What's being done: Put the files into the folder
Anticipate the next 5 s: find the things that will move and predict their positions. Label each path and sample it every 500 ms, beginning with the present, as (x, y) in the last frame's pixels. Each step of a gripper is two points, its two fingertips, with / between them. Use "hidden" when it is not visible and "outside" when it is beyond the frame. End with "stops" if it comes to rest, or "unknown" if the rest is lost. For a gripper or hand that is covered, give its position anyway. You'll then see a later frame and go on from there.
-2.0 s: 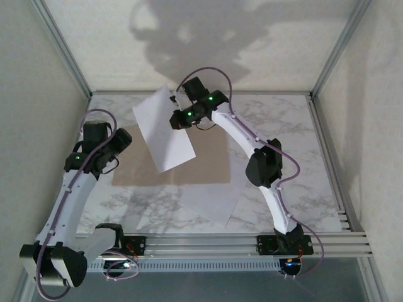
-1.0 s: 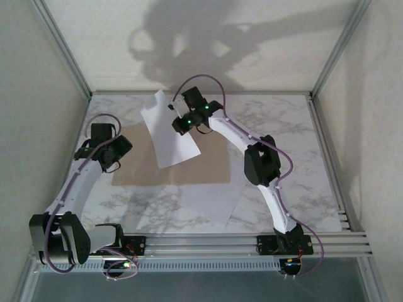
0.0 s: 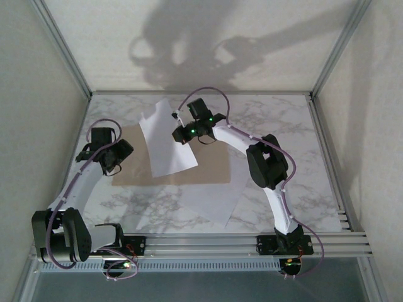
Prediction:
white paper sheet: (167, 140) (163, 140) (160, 141) (157, 141) (155, 141) (152, 141) (150, 145) (149, 151) stops
robot's right gripper: (173, 137)/(173, 137) (170, 137)/(170, 137) (166, 136)/(166, 136) (166, 142)/(166, 142) (164, 142)/(164, 142) (161, 143)/(161, 143) (159, 144)/(159, 144) (154, 151)/(155, 150) (155, 144)/(161, 143) (159, 133)/(165, 133) (160, 136)/(164, 137)

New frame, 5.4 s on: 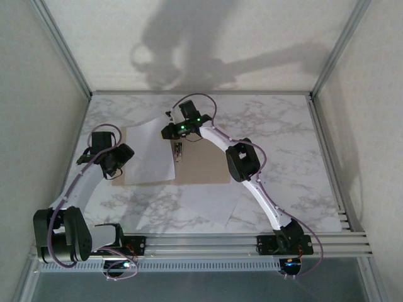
white paper sheet: (149, 152) (149, 150) (147, 150) (146, 149) (145, 149) (144, 149) (145, 149) (146, 148) (144, 150) (143, 149) (141, 148)
robot's right gripper: (161, 137)/(161, 137) (161, 135)/(161, 135) (160, 127)/(160, 127) (159, 134)/(159, 134) (157, 137)/(157, 137) (155, 137)/(155, 137) (154, 138)/(154, 138) (159, 135)/(159, 135) (153, 139)/(153, 139) (152, 138)/(152, 138) (151, 135)/(151, 135)

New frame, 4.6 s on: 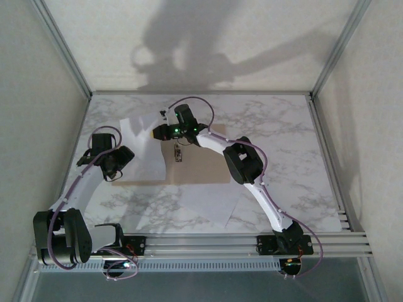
robot's right gripper: (151, 135)/(151, 135) (151, 136)/(151, 136) (152, 139)/(155, 139) (152, 143)/(154, 143) (153, 146)/(153, 146) (159, 142)/(159, 142) (156, 146)/(156, 146) (154, 147)/(154, 147) (153, 148)/(153, 148) (149, 145)/(149, 145) (148, 145)/(148, 145)

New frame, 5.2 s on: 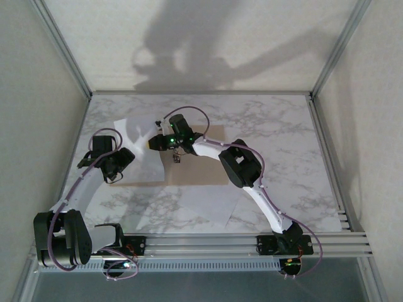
robot's left gripper: (117, 170)/(129, 157) (117, 170)/(129, 157) (117, 168)/(129, 156) (142, 150)/(155, 141) (150, 148)/(161, 139) (149, 147)/(160, 138) (148, 147)/(159, 138) (147, 148)/(159, 138) (149, 141)/(160, 132) (148, 145)/(160, 136) (148, 144)/(159, 135)
robot's right gripper: (147, 146)/(147, 146) (147, 150)/(150, 150) (158, 141)/(166, 141) (183, 138)/(191, 140) (188, 143)/(196, 146) stops

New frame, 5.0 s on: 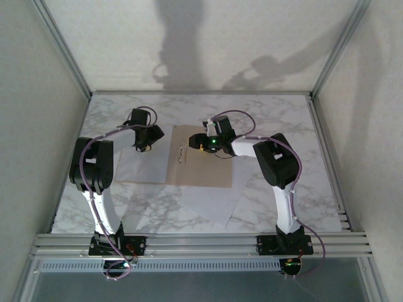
robot's left gripper: (148, 144)/(159, 135) (147, 144)/(158, 135) (145, 137)/(157, 127) (165, 141)/(179, 135) (178, 154)/(189, 151) (178, 162)/(183, 160) (178, 161)/(180, 161) (178, 160)/(182, 159) stops
robot's right gripper: (189, 144)/(197, 146) (189, 144)/(197, 146) (185, 138)/(193, 140) (193, 142)/(201, 144) (200, 147)/(209, 149) (201, 146)/(210, 149) (202, 147)/(209, 150) (203, 147)/(211, 150) (205, 140)/(214, 144) (211, 148)/(219, 151) (212, 151)/(220, 154)

